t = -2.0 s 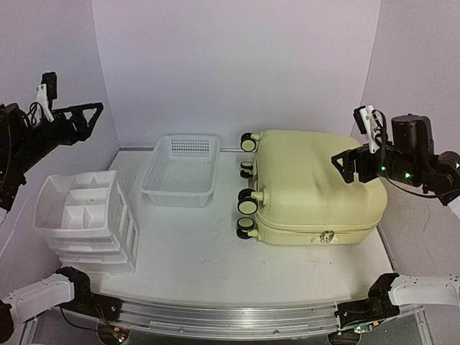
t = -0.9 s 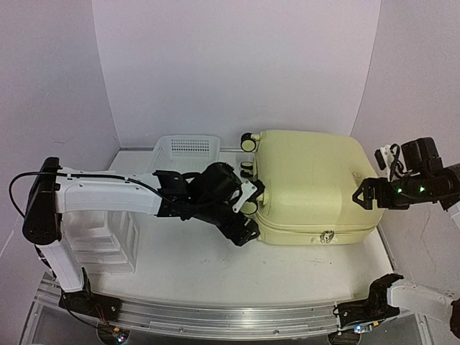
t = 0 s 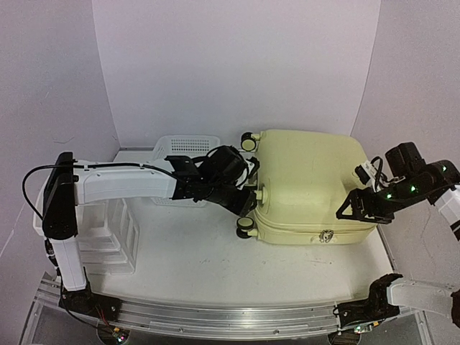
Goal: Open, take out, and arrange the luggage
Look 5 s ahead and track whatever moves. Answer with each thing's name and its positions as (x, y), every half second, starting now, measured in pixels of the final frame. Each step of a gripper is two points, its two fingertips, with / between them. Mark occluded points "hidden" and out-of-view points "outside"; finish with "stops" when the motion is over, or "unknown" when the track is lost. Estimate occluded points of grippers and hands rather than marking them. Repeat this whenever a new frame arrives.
pale yellow suitcase: (313, 187) (303, 183) (301, 182) (300, 182) (300, 182) (300, 182) (289, 180) (276, 177) stops
white perforated basket: (182, 170) (182, 170) (182, 170) (182, 170) (182, 170) (182, 170) (176, 169) (170, 168) stops
robot's left gripper: (239, 198)/(254, 205) (226, 183)/(238, 189) (186, 162)/(196, 163) (211, 169)/(222, 170) (200, 175)/(221, 176) (218, 182)/(241, 188) (214, 196)/(236, 203) (226, 217)/(238, 232) (235, 198)/(243, 211) (239, 197)/(245, 207) (239, 198)/(243, 204)
robot's right gripper: (338, 215)/(360, 218) (312, 226)/(336, 224) (291, 227)/(319, 222) (292, 225)/(320, 221) (333, 213)/(363, 205) (352, 182)/(373, 196) (312, 180)/(331, 196) (314, 180)/(332, 193) (320, 188)/(340, 199) stops

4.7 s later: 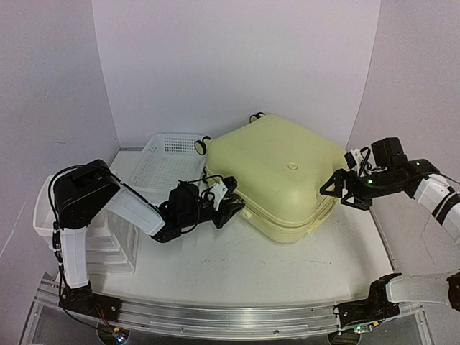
robot's left gripper: (239, 198)/(244, 205) (238, 202)/(243, 209) (241, 211)/(246, 218) (239, 208)/(245, 216) (240, 208)/(246, 216) (242, 205)/(249, 214) (244, 206)/(246, 208) (248, 210)/(249, 212) (267, 228)/(268, 229) (264, 234)/(272, 249) (204, 172)/(218, 172)
robot's right gripper: (321, 191)/(341, 201) (322, 191)/(342, 202) (322, 194)/(342, 204) (322, 193)/(342, 203) (322, 193)/(342, 204) (321, 197)/(341, 208) (321, 198)/(341, 208) (321, 199)/(341, 209) (313, 198)/(330, 212) (305, 200)/(323, 212) (281, 234)/(308, 231)

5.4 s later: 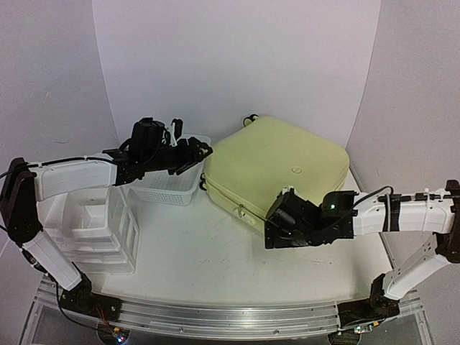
pale yellow suitcase: (274, 179) (274, 179) (274, 179) (275, 178) (275, 178) (275, 178) (275, 178) (276, 177) (276, 176) (280, 176) (284, 177)
robot's left gripper: (198, 159)/(211, 150) (189, 164)/(204, 157) (179, 160)/(196, 155) (181, 163)/(202, 160) (191, 163)/(210, 162) (193, 156)/(212, 152) (191, 158)/(208, 145) (191, 158)/(207, 145) (192, 158)/(207, 146) (201, 157)/(216, 153) (212, 172)/(223, 172)
robot's right gripper: (267, 234)/(295, 232) (265, 223)/(284, 228) (270, 222)/(283, 228) (284, 230)/(284, 230) (287, 231)/(307, 228) (265, 240)/(297, 237) (273, 224)/(294, 230) (281, 221)/(293, 226) (291, 222)/(296, 223) (321, 227)/(337, 227) (304, 236)/(332, 233)

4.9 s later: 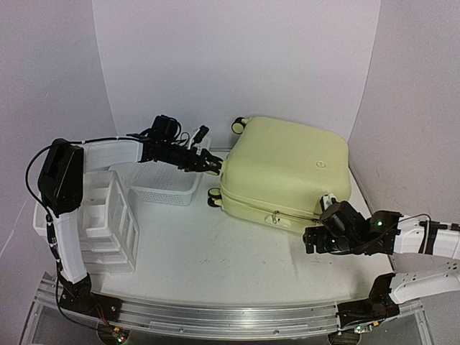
pale yellow suitcase: (283, 177) (288, 175) (290, 174) (292, 172) stops
robot's left gripper: (210, 168)/(222, 167) (218, 185)/(229, 186) (218, 182)/(228, 185) (220, 182)/(231, 191) (220, 185)/(229, 193) (224, 188)/(229, 192) (227, 186)/(232, 190) (226, 185)/(233, 188) (224, 177)/(234, 183) (229, 164)/(241, 174) (228, 166)/(240, 175)
robot's right gripper: (304, 237)/(333, 234) (313, 223)/(333, 224) (326, 218)/(334, 220) (336, 227)/(337, 227) (329, 224)/(353, 229) (335, 215)/(346, 226) (335, 205)/(340, 215) (335, 207)/(338, 212) (337, 211)/(337, 211) stops

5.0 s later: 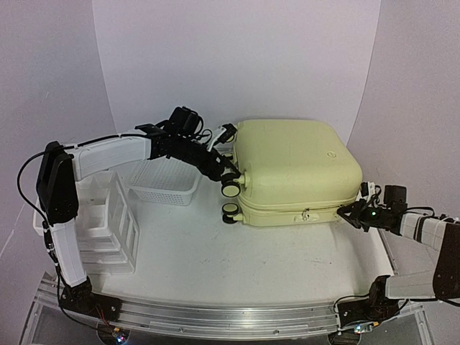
pale yellow suitcase: (295, 173) (294, 172) (293, 172) (293, 172) (293, 172) (293, 172) (289, 171) (286, 170) stops
robot's left gripper: (228, 166)/(240, 176) (229, 170)/(241, 181) (235, 179)/(243, 190) (237, 182)/(242, 189) (237, 181)/(242, 188) (236, 181)/(242, 188) (234, 179)/(240, 187) (232, 180)/(239, 188) (230, 182)/(237, 189) (198, 151)/(216, 157) (201, 156)/(220, 160)
robot's right gripper: (338, 211)/(340, 212) (340, 210)/(340, 211) (344, 210)/(344, 210) (349, 210)/(349, 210) (349, 209)/(349, 209) (350, 209)/(350, 209) (356, 203)/(356, 203) (359, 194)/(359, 194) (354, 185)/(354, 185) (355, 182)/(355, 182) (357, 191)/(361, 191)

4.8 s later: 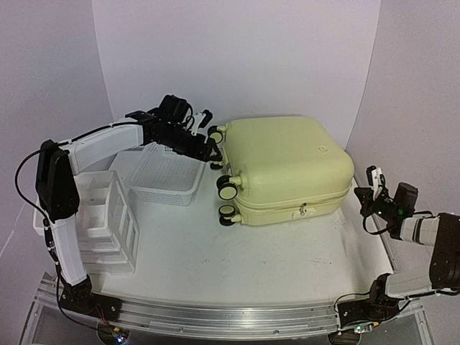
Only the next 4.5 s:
pale yellow suitcase: (284, 170) (284, 170) (280, 171) (273, 173) (265, 177) stops
robot's left gripper: (201, 151)/(220, 156) (202, 156)/(220, 157) (208, 159)/(222, 159) (205, 151)/(218, 152) (200, 156)/(215, 159) (187, 140)/(202, 139) (179, 142)/(193, 143) (179, 144)/(193, 145) stops
robot's right gripper: (356, 189)/(356, 189) (362, 177)/(381, 186) (343, 160)/(360, 172) (334, 181)/(353, 191) (343, 207)/(363, 205) (323, 232)/(341, 211) (324, 224)/(340, 206) (330, 219)/(341, 208) (333, 224)/(348, 211) (332, 223)/(345, 209)

